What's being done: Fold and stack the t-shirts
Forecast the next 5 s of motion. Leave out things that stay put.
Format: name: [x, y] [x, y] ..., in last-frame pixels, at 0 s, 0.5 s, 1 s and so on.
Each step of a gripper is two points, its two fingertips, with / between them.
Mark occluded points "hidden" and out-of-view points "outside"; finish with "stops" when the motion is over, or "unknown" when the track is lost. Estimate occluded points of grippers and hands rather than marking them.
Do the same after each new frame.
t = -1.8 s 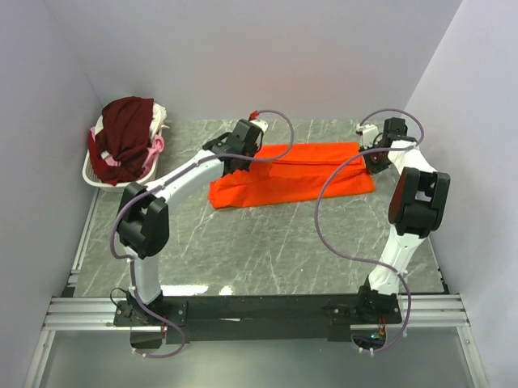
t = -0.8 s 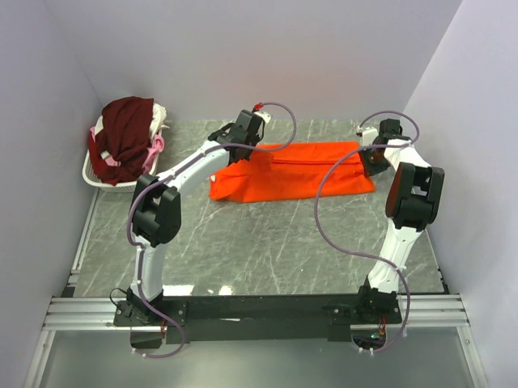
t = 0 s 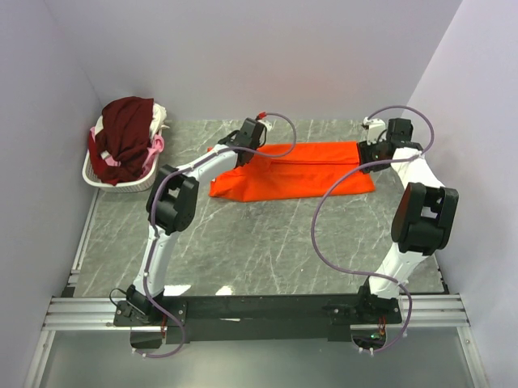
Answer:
orange t-shirt: [290, 171] [289, 170] [288, 170] [288, 170] [288, 170] [288, 170] [287, 170] [286, 170] [285, 172] [286, 177] [287, 187]
robot's left gripper: [239, 151]/[239, 151] [225, 139]/[243, 148] [199, 141]/[219, 139] [213, 185]/[224, 182] [211, 179]/[222, 176] [211, 179]/[220, 177] [216, 190]/[216, 190] [213, 190]/[213, 190] [214, 191]/[214, 191] [210, 202]/[210, 202] [203, 203]/[207, 201]
robot's right gripper: [359, 169]/[370, 166] [356, 172]/[367, 169] [350, 177]/[360, 173] [357, 182]/[366, 182] [356, 184]/[365, 183] [355, 184]/[364, 184] [356, 185]/[365, 184] [363, 181]/[373, 182] [364, 185]/[368, 185] [367, 196]/[367, 196] [370, 220]/[373, 220]

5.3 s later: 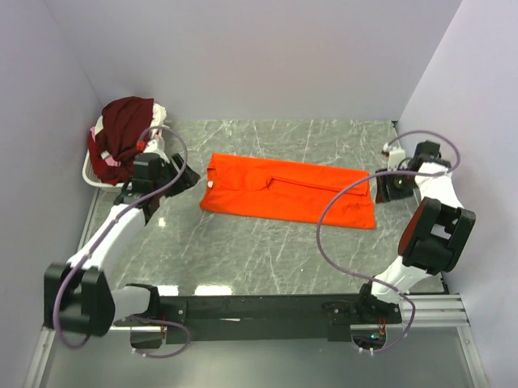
orange t-shirt: [287, 191] [287, 191] [287, 191] [287, 191] [287, 191] [287, 191] [292, 180] [301, 160] stops
robot's left gripper: [184, 183]/[199, 176] [174, 180]/[196, 177] [174, 186]/[195, 184] stops
robot's right gripper: [376, 202]/[388, 199] [316, 165]/[323, 158] [293, 165]/[301, 159] [293, 167]/[296, 165] [293, 169]/[300, 163] [294, 169]/[300, 162] [298, 156]/[298, 156] [316, 145]/[331, 139] [323, 175]/[333, 162] [324, 191]/[331, 181] [328, 186]/[328, 185]

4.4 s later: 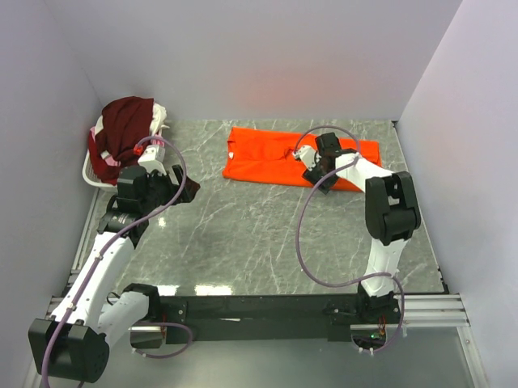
orange t-shirt: [301, 160] [301, 163] [299, 173] [295, 199] [293, 217] [290, 214] [276, 198] [272, 196] stops
robot's left gripper: [178, 186]/[199, 185] [179, 186]/[199, 185] [179, 186]/[199, 185] [191, 191]/[209, 188] [218, 188]/[229, 181] [226, 174]/[230, 171] [218, 148]/[221, 145] [190, 125]/[211, 119] [223, 161]/[243, 172] [272, 251]/[275, 277] [278, 253]/[280, 271]
robot's right gripper: [323, 191]/[331, 180] [328, 186]/[329, 184] [319, 204]/[319, 204] [281, 249]/[285, 234] [310, 207]/[320, 196] [310, 207]/[319, 197] [310, 207]/[319, 197] [314, 209]/[323, 197] [314, 222]/[321, 195] [326, 254]/[323, 229] [329, 251]/[326, 227]

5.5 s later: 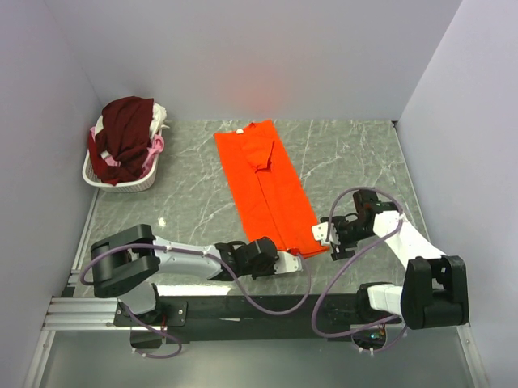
orange t-shirt: [270, 195] [268, 194] [267, 193] [266, 189] [264, 177] [263, 172] [263, 170] [261, 168] stops
robot's left gripper: [270, 263]/[270, 263] [269, 264]/[269, 264] [266, 265]/[266, 265] [260, 238]/[260, 238] [246, 185]/[246, 185] [242, 177]/[242, 177] [225, 157]/[237, 169] [239, 177]/[246, 195] [247, 205]/[249, 220] [244, 209]/[244, 212] [241, 208]/[241, 209]
robot's right gripper: [331, 255]/[324, 233] [322, 259]/[312, 241] [316, 247]/[316, 247] [309, 229]/[309, 229] [290, 177]/[290, 177] [288, 167]/[288, 167] [284, 156]/[294, 147] [311, 197]/[314, 178] [304, 207]/[303, 188] [298, 209]/[296, 190] [290, 197]/[290, 195]

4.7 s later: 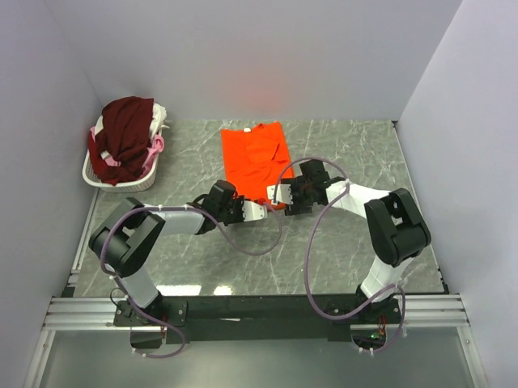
orange t-shirt: [258, 168] [258, 169] [282, 212] [284, 207] [282, 194] [280, 196] [287, 220] [288, 218] [287, 207] [287, 196] [288, 186]
robot's left gripper: [242, 209]/[243, 212] [241, 209]/[241, 209] [262, 247]/[262, 247] [262, 226]/[262, 226] [253, 185]/[253, 185] [256, 197]/[256, 197] [260, 261]/[260, 261] [260, 258]/[260, 258] [259, 188]/[259, 188] [258, 170]/[258, 170] [258, 166]/[258, 166]
robot's right gripper: [294, 207]/[292, 189] [291, 198]/[291, 198] [314, 247]/[314, 247] [320, 219]/[320, 219] [306, 173]/[306, 173] [312, 200]/[312, 200] [321, 261]/[321, 261] [324, 254]/[324, 254] [320, 188]/[320, 188] [313, 173]/[313, 173] [312, 169]/[312, 169]

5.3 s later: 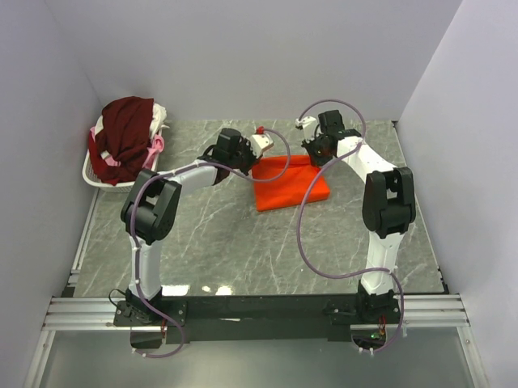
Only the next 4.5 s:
orange t-shirt: [290, 183] [294, 169] [293, 163] [295, 182] [298, 205] [300, 215] [301, 199] [301, 190] stops
robot's left gripper: [259, 161]/[259, 161] [262, 148]/[262, 148] [267, 141]/[267, 141] [261, 156]/[261, 156] [274, 235]/[274, 235] [277, 266]/[277, 266] [279, 202]/[279, 202] [267, 172]/[267, 172] [268, 166]/[268, 166] [279, 225]/[279, 225]
robot's right gripper: [314, 164]/[314, 164] [318, 148]/[318, 148] [320, 152]/[320, 152] [318, 157]/[318, 157] [332, 242]/[332, 242] [340, 256]/[340, 256] [340, 202]/[340, 202] [322, 171]/[322, 171] [326, 169]/[326, 169] [341, 217]/[341, 217]

